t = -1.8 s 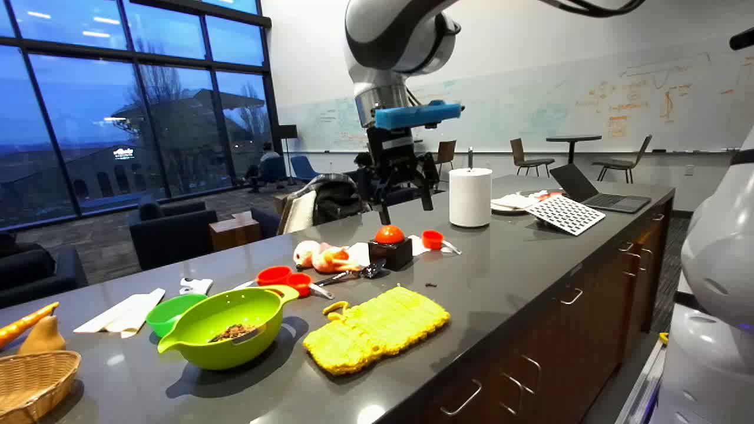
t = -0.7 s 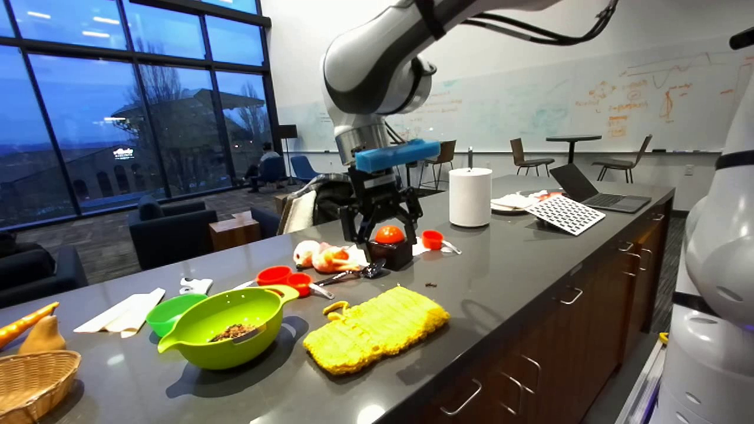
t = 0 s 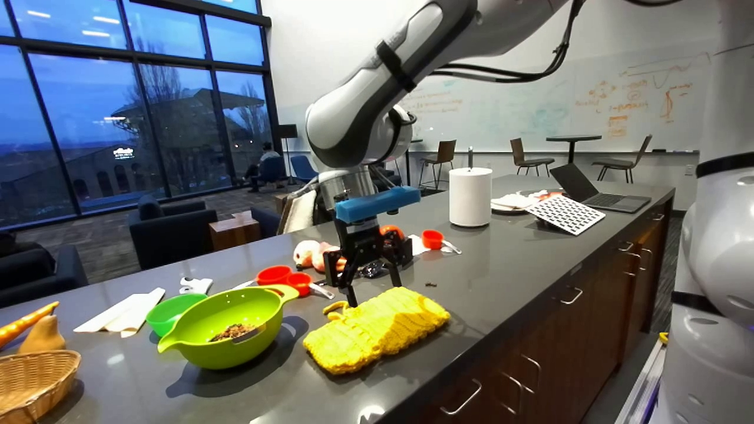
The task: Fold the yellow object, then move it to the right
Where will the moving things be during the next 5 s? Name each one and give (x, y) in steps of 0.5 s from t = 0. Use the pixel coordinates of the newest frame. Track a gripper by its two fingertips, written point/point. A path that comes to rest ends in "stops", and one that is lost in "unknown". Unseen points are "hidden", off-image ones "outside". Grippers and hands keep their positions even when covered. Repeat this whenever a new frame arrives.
yellow knitted cloth: (377, 329) (377, 329) (377, 329) (377, 329) (377, 329) (375, 330) (371, 333) (372, 325) (372, 312) (383, 322) (390, 329)
gripper: (396, 288)/(356, 306) (385, 297)/(345, 317) (359, 323)/(318, 344) (341, 346)/(299, 368) (337, 352)/(295, 375) (329, 354)/(298, 370) (310, 360)/(306, 363) (316, 333)/(312, 335) (346, 280)/(343, 281) (391, 289)/(388, 290) (427, 316)/(424, 317)

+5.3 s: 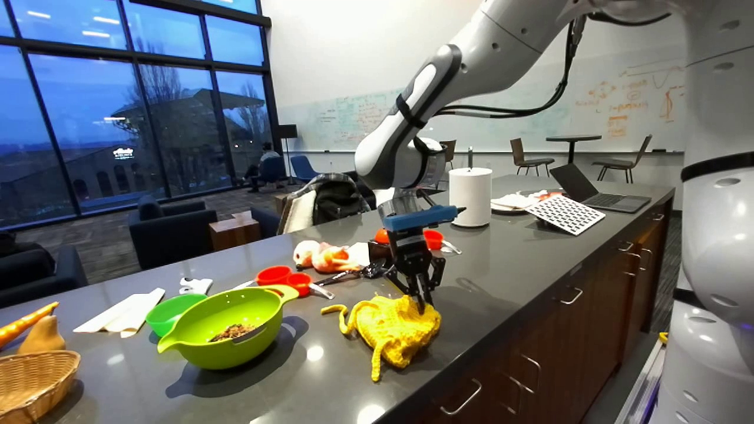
yellow knitted cloth: (391, 330) (394, 329) (396, 329) (396, 329) (398, 329) (401, 330) (400, 329) (398, 327) (398, 318) (397, 309) (411, 303)
gripper: (430, 312)/(424, 315) (420, 290)/(394, 302) (388, 293)/(347, 313) (377, 316)/(341, 341) (385, 320)/(356, 352) (400, 313)/(375, 347) (388, 328)/(375, 344) (381, 335)/(378, 338) (384, 323)/(382, 326) (382, 311)/(380, 313) (401, 305)/(399, 307)

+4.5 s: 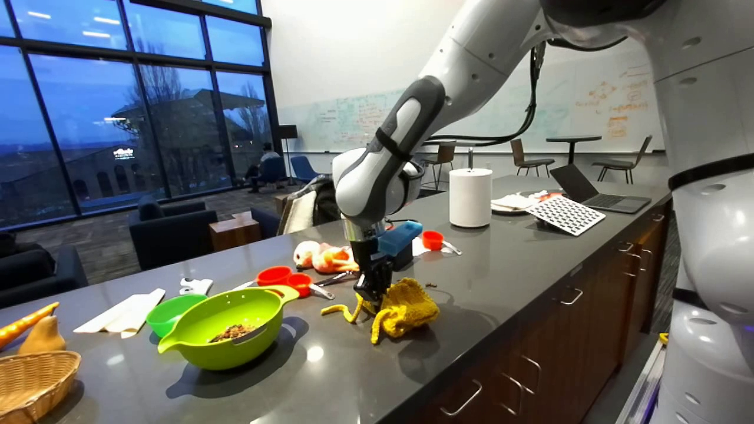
yellow knitted cloth: (397, 309) (412, 303) (427, 298) (431, 298) (427, 305) (405, 312) (391, 316) (387, 316) (384, 316) (395, 311) (406, 305)
gripper: (382, 310)/(381, 313) (402, 305)/(400, 307) (420, 299)/(418, 301) (426, 298)/(423, 299) (414, 312)/(412, 314) (392, 322)/(389, 323) (373, 326)/(370, 327) (370, 325)/(367, 327) (368, 326)/(365, 327) (369, 325)/(366, 327) (381, 314)/(378, 316)

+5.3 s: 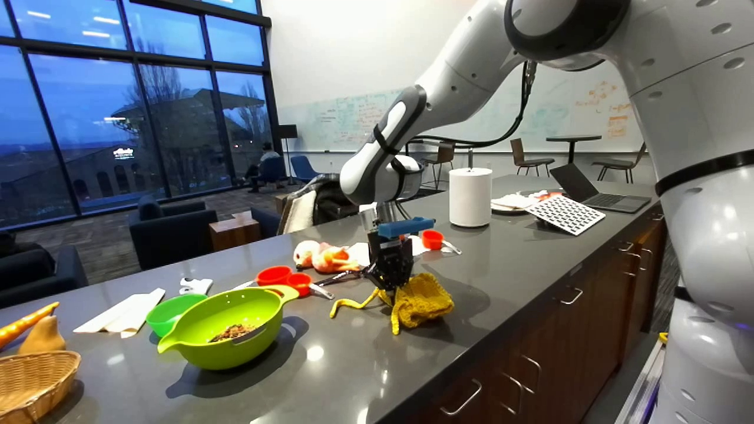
yellow knitted cloth: (413, 302) (432, 295) (451, 288) (465, 283) (471, 280) (477, 276) stops
gripper: (400, 304)/(397, 306) (427, 299)/(425, 300) (441, 286)/(438, 287) (454, 280)/(451, 281) (466, 274)/(464, 275) (470, 267)/(468, 268) (470, 267)/(467, 268) (470, 267)/(467, 268) (471, 266)/(466, 268) (474, 248)/(457, 256) (478, 215)/(451, 223)

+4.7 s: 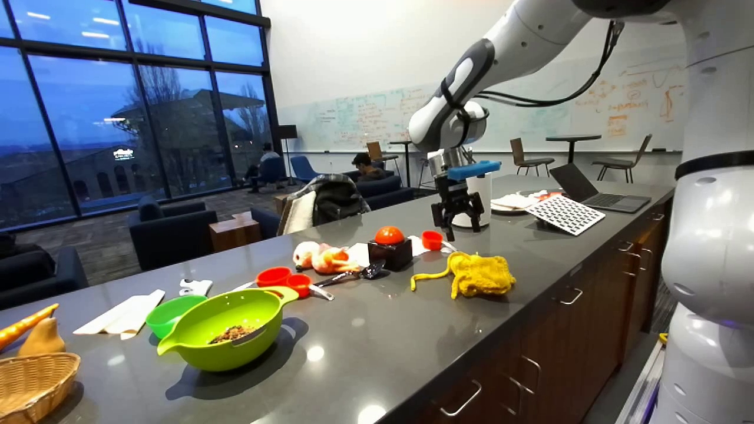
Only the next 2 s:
gripper: (476, 232)/(453, 240) (478, 202)/(450, 210) (465, 186)/(436, 194) (454, 189)/(422, 197) (448, 195)/(415, 206)

